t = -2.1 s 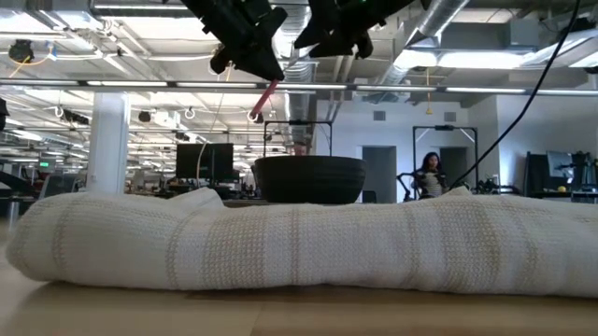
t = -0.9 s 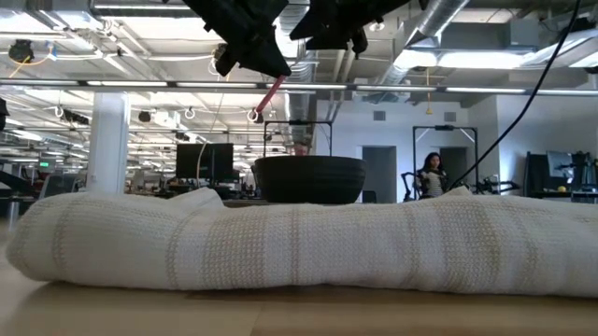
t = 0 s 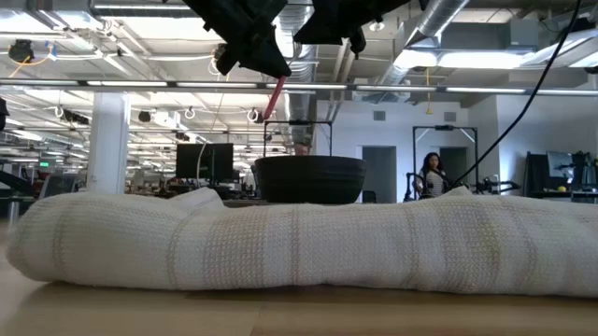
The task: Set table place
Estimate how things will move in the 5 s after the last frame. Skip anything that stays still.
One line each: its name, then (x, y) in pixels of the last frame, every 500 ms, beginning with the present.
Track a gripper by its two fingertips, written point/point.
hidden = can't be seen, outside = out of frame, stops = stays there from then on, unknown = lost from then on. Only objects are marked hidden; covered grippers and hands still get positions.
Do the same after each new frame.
red-handled fork: (281, 80) (283, 80) (284, 79) (306, 87) (377, 94) (429, 110) (439, 175) hidden hidden hidden hidden
robot's left gripper: (285, 75)/(287, 74) (285, 75)/(287, 74) (283, 77)/(289, 72) (280, 75)/(293, 63) (247, 31)/(255, 14) (233, 39)/(241, 24) (232, 42)/(241, 26) (232, 42)/(241, 26) (229, 45)/(238, 29) stops
robot's right gripper: (295, 39)/(297, 41) (297, 41)/(297, 41) (297, 42)/(297, 42) (308, 46)/(308, 46) (361, 65)/(361, 65) (410, 95)/(410, 95) (420, 157)/(420, 157) (417, 193)/(417, 193) (407, 213)/(407, 213) (414, 220)/(414, 220) (418, 224)/(418, 224)

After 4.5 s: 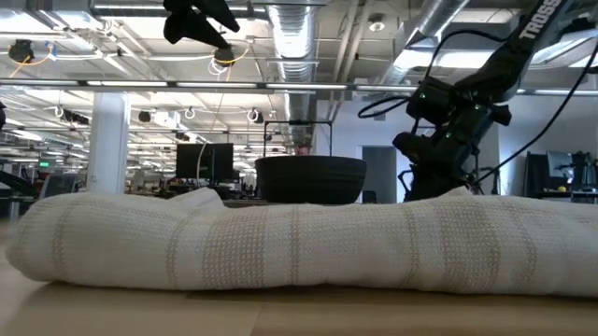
red-handled fork: hidden hidden hidden (446, 189) (453, 195) (458, 200) stops
robot's right gripper: (414, 220)/(414, 220) (418, 224)/(418, 224) (422, 226)/(423, 227) (424, 228)/(427, 229) (424, 228)/(427, 229) (421, 226)/(428, 230) (420, 226)/(428, 230) (419, 225)/(427, 229) (419, 224)/(427, 229) (424, 221)/(432, 224) (421, 218)/(430, 222)

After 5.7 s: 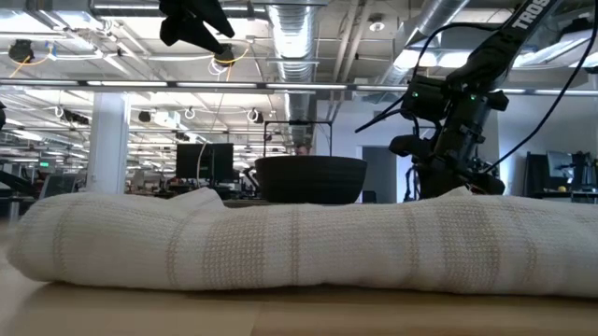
robot's left gripper: (223, 52)/(231, 37) (223, 52)/(232, 37) (216, 58)/(224, 44) (211, 61)/(215, 40) (107, 84)/(57, 45) (41, 85)/outside outside outside outside outside outside
robot's right gripper: (421, 214)/(429, 218) (427, 213)/(435, 217) (426, 145)/(432, 151) (379, 39)/(380, 48) (375, 85)/(377, 93) (367, 128)/(370, 135) (355, 122)/(359, 129) (349, 116)/(353, 123) stops

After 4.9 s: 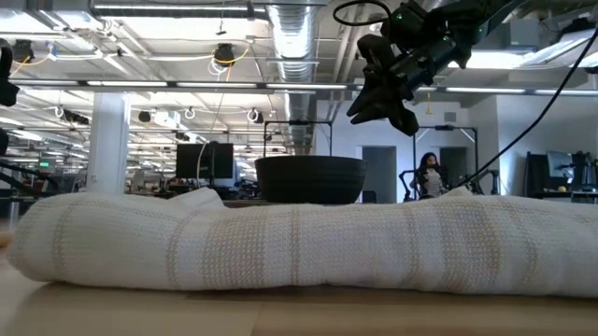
wooden-handled spoon: (4, 242) (8, 233) (29, 207) (70, 154) (174, 91) (259, 66) (296, 63) (299, 62) (303, 59) stops
robot's left gripper: outside outside outside (20, 170)/(20, 170) (180, 94)/(180, 94) (263, 67)/(263, 67) (301, 68)/(301, 68) stops
robot's right gripper: (348, 115)/(352, 122) (348, 115)/(352, 122) (348, 114)/(352, 122) (348, 115)/(352, 122) (348, 104)/(350, 112) (339, 81)/(341, 91) (329, 61)/(329, 72) (334, 65)/(335, 81) (327, 44)/(327, 74) (321, 38)/(320, 61) (320, 47)/(320, 51)

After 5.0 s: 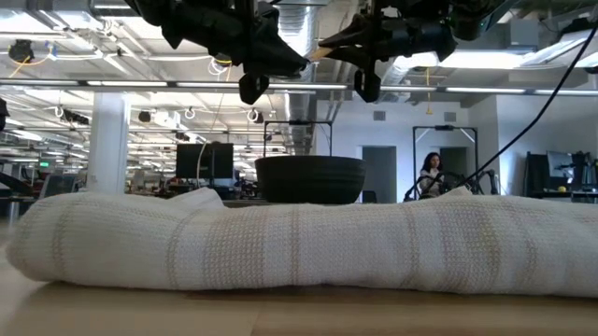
wooden-handled spoon: (304, 60) (304, 61) (310, 73) (326, 123) (327, 159) (324, 175) stops
robot's left gripper: (304, 65)/(304, 65) (304, 64)/(304, 64) (307, 58)/(307, 47) (304, 67)/(306, 51) (302, 70)/(304, 54) (302, 71)/(304, 55) (302, 71)/(304, 55) (302, 72)/(303, 55) (280, 92)/(281, 75) (242, 54)/(243, 43) (185, 38)/(185, 28)
robot's right gripper: (320, 47)/(320, 51) (321, 47)/(321, 52) (323, 55)/(323, 59) (335, 98)/(336, 101) (331, 140)/(332, 143) (329, 154)/(331, 158) (328, 152)/(337, 164) (337, 156)/(348, 172) (368, 133)/(378, 150) (410, 50)/(410, 63) (432, 41)/(429, 53)

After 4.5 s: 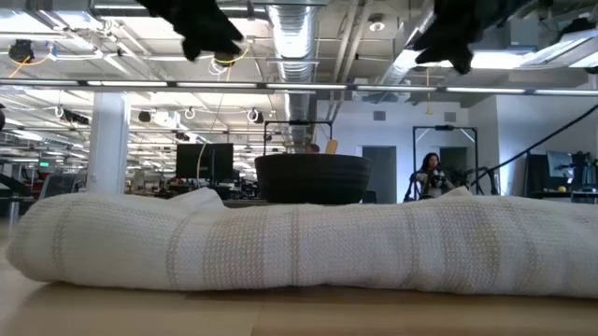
robot's left gripper: (242, 54)/(243, 43) (185, 38)/(185, 28) (170, 75)/(170, 65) (169, 98)/(170, 88) (168, 107)/(169, 99) stops
robot's right gripper: (410, 50)/(410, 63) (432, 41)/(429, 53) (446, 63)/(441, 75) (454, 67)/(448, 79) (453, 86)/(447, 98) (457, 116)/(451, 126) stops

